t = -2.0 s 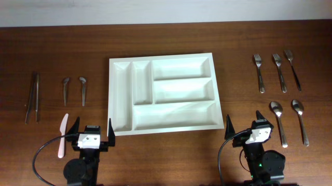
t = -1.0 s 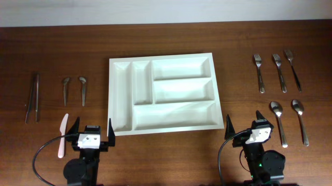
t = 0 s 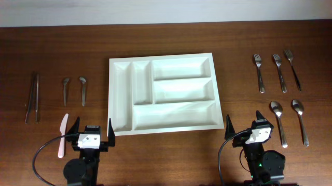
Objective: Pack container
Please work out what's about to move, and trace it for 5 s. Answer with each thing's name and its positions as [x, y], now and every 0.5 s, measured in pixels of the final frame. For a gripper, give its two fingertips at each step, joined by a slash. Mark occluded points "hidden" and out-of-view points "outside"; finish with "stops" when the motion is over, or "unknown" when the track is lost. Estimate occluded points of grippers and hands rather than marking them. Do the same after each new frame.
robot's right gripper: [228, 116]/[255, 112] [228, 116]/[255, 112] [228, 116]/[255, 112] [229, 116]/[255, 113] [283, 79]/[317, 83] [277, 70]/[302, 69] [250, 77]/[270, 73] [245, 71]/[266, 64] [249, 69]/[270, 64] [245, 75]/[266, 71] [244, 76]/[264, 73]

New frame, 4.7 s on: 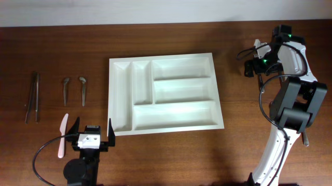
silver fork: [259, 73] [259, 73] [259, 73] [259, 73] [259, 73] [259, 73] [259, 73] [260, 72] [261, 69] [234, 66] [206, 64]
robot's right gripper: [245, 74]/[265, 71] [245, 75]/[264, 72] [252, 75]/[272, 72] [252, 75]/[272, 73] [250, 77]/[271, 74] [249, 77]/[268, 74] [254, 75]/[261, 74] [259, 74]/[259, 74] [262, 67]/[262, 67] [234, 51]/[234, 51] [202, 66]/[202, 66]

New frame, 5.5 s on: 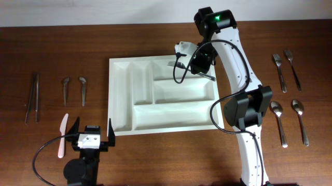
silver fork: [191, 71] [186, 83] [187, 93] [185, 92] stops
robot's right gripper: [193, 73]/[193, 72] [184, 85]/[184, 84] [186, 97]/[186, 96] [187, 101]/[187, 91] [208, 62]/[222, 44] [277, 42]/[304, 38] [275, 52]/[299, 50] [271, 61]/[294, 62] [269, 64]/[291, 65] [271, 64]/[293, 65] [267, 70]/[289, 71]

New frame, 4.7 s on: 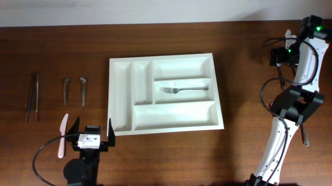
silver fork: [280, 72] [280, 72] [280, 72] [278, 74] [277, 75] [268, 68] [247, 48] [214, 53] [191, 72] [177, 84] [177, 84]
robot's right gripper: [271, 64]/[293, 66] [267, 71]/[289, 72] [269, 71]/[285, 71] [275, 71]/[279, 71] [277, 72]/[278, 72] [268, 70]/[269, 70] [243, 41]/[245, 41] [200, 59]/[201, 58] [185, 85]/[186, 83] [184, 83]/[187, 74] [176, 81]/[184, 63]

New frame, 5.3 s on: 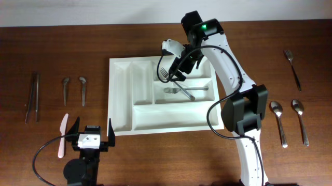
silver fork: [177, 84] [177, 84] [177, 84] [177, 84] [178, 91] [182, 97] stops
robot's right gripper: [170, 79]/[178, 63] [162, 82]/[170, 65] [162, 86]/[169, 70] [159, 88]/[167, 72] [159, 92]/[166, 77] [159, 93]/[167, 78] [217, 53]/[238, 45] [293, 56]/[319, 57] [300, 67]/[325, 66] [288, 72]/[311, 70] [286, 75]/[308, 73]

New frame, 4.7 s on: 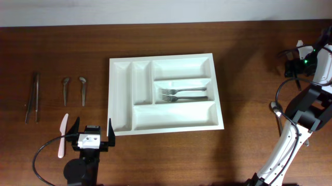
slim dark metal fork: [293, 70] [293, 70] [293, 70] [293, 70] [293, 70] [293, 70] [292, 70] [291, 70] [288, 67] [246, 47] [193, 85]
robot's right gripper: [286, 75]/[308, 74] [285, 76]/[307, 74] [283, 79]/[304, 77] [281, 80]/[302, 79] [284, 81]/[301, 80] [289, 79]/[297, 79] [292, 79]/[294, 79] [293, 79]/[293, 79] [290, 75]/[290, 75] [249, 52]/[249, 52] [204, 66]/[204, 66]

